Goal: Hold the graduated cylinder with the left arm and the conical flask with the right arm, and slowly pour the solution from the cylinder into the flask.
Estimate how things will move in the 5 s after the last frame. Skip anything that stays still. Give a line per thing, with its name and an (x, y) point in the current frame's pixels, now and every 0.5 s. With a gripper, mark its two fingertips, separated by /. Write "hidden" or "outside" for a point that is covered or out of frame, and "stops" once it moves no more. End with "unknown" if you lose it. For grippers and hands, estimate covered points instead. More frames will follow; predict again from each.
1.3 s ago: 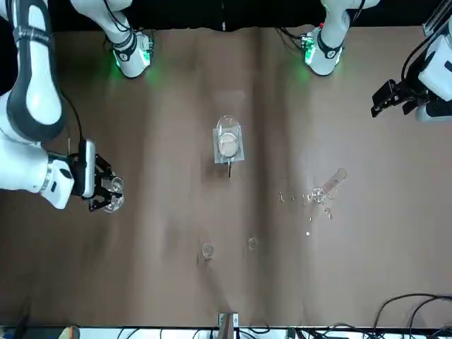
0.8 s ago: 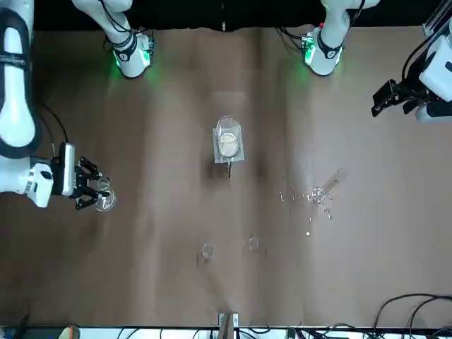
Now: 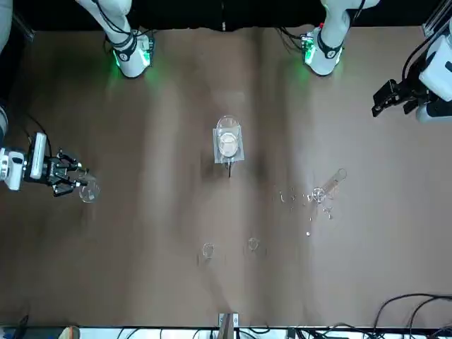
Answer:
clear glass conical flask: (88, 187) (95, 180) (102, 173) (105, 169) stops
left gripper: (86, 170)/(87, 184) (90, 164)/(91, 178) (95, 159)/(95, 172) (96, 155)/(95, 172) (89, 151)/(87, 179) (69, 148)/(66, 177) (52, 151)/(50, 183) (55, 159)/(48, 186) (58, 166)/(46, 190) (56, 166)/(38, 186) (44, 152)/(18, 165)
right gripper: (374, 114)/(406, 112) (376, 114)/(408, 112) (378, 114)/(409, 112) (380, 115)/(412, 112) (381, 115)/(413, 115) stops

